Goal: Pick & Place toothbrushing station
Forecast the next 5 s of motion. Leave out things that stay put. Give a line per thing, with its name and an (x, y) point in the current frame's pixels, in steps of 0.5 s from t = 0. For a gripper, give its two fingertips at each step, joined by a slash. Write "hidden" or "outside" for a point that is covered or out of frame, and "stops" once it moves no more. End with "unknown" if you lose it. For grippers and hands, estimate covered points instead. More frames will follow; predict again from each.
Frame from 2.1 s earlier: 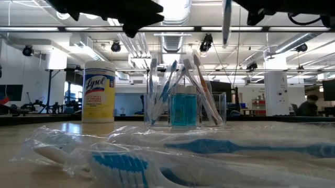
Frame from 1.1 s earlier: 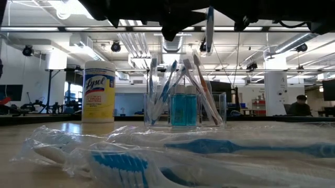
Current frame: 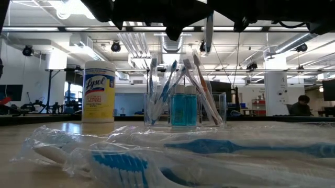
wrapped white toothbrush with blue grip: (210, 13) (210, 14) (194, 7) (154, 4) (156, 39) (160, 64) (161, 81) (162, 86) (166, 88) stops
robot's left gripper: (211, 11)/(211, 8) (211, 11)/(211, 11) outside (155, 3)/(154, 3) (155, 43)/(155, 43) (163, 71)/(163, 71) (163, 86)/(163, 86) (163, 91)/(164, 91) (163, 88)/(166, 84) (145, 40)/(143, 33) (95, 14)/(95, 13)
robot's right gripper: (206, 4)/(206, 5) (207, 2)/(206, 6) outside/(215, 1) (244, 8)/(242, 11) (256, 13)/(256, 13) stops

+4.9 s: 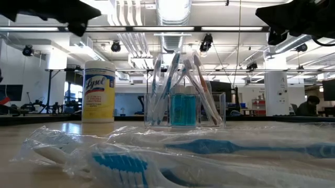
wrapped blue-handled toothbrush: (230, 146) (230, 146) (230, 146) (230, 146) (230, 146) (230, 146) (230, 146) (230, 146) (231, 143) (202, 58) hidden
robot's left gripper: (100, 12)/(100, 11) (87, 36)/(87, 35) (84, 50)/(84, 50) (84, 52)/(83, 51) (83, 53)/(83, 52) stops
robot's right gripper: (255, 12)/(255, 12) (255, 12)/(255, 12) (255, 14)/(255, 14) (242, 26)/(242, 26) (211, 11)/(211, 11) (209, 42)/(208, 51) (202, 105)/(202, 108) (234, 141)/(226, 134) (235, 155)/(232, 152) (202, 63)/(202, 63) outside

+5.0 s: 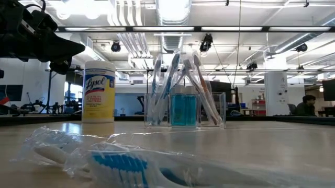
wrapped blue-handled toothbrush: hidden hidden (272, 4) (275, 10) (272, 5) (263, 4) (250, 4) (231, 9) (215, 13) (213, 11) (211, 10)
robot's left gripper: (83, 55)/(82, 55) (83, 55)/(82, 55) (84, 47)/(83, 46) (85, 44)/(85, 44) (105, 16)/(105, 14) (159, 2)/outside (201, 1)/outside (217, 2)/outside outside (219, 2)/outside (220, 0)/outside
robot's right gripper: outside outside outside (272, 9)/(271, 10) (270, 4)/(269, 5) outside (249, 2)/(248, 3) (227, 10)/(227, 11) (210, 15)/(210, 16) stops

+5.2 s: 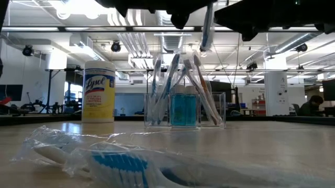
wrapped blue-handled toothbrush: (210, 9) (172, 12) (151, 46) (158, 67) (158, 78) (157, 86) (158, 87) stops
robot's left gripper: outside (172, 5)/(172, 4) (155, 40)/(156, 39) (161, 62)/(162, 62) (161, 79)/(161, 79) (160, 85)/(161, 85) (159, 89)/(160, 89) (156, 88)/(163, 87) (154, 65)/(161, 62) (121, 13)/(115, 7) (85, 24)/(85, 24)
robot's right gripper: (214, 16)/(213, 20) (234, 6)/(230, 14) (244, 8)/(240, 14) (244, 11)/(242, 15) stops

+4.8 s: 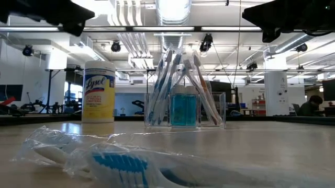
wrapped toothbrush with blue head: (220, 176) (220, 176) (220, 176) (220, 176) (220, 176) (220, 176) (220, 176) (220, 176) (241, 182) (272, 89) hidden
wrapped white and blue toothbrush: (154, 170) (154, 170) (154, 170) (154, 170) (154, 170) (154, 170) (154, 170) (154, 170) (165, 169) (202, 149) (202, 149)
robot's left gripper: (93, 11)/(93, 11) (80, 37)/(80, 36) (77, 43)/(76, 43) (77, 43)/(76, 43) (73, 41)/(73, 41) (71, 40)/(71, 39) stops
robot's right gripper: (243, 13)/(242, 15) (243, 14)/(242, 16) (244, 14)/(243, 16) outside outside outside outside outside outside outside outside

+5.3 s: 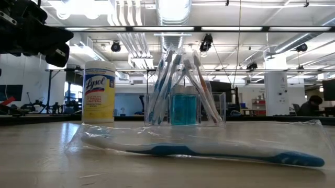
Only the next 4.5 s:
wrapped toothbrush with blue head: hidden hidden (278, 6) (277, 5) (276, 4) hidden (195, 2) (176, 4) stops
robot's left gripper: (70, 39)/(70, 39) (72, 26)/(72, 26) (74, 31)/(73, 30) (74, 33)/(74, 33) (82, 28)/(82, 28) (99, 10)/(97, 6) outside outside outside outside

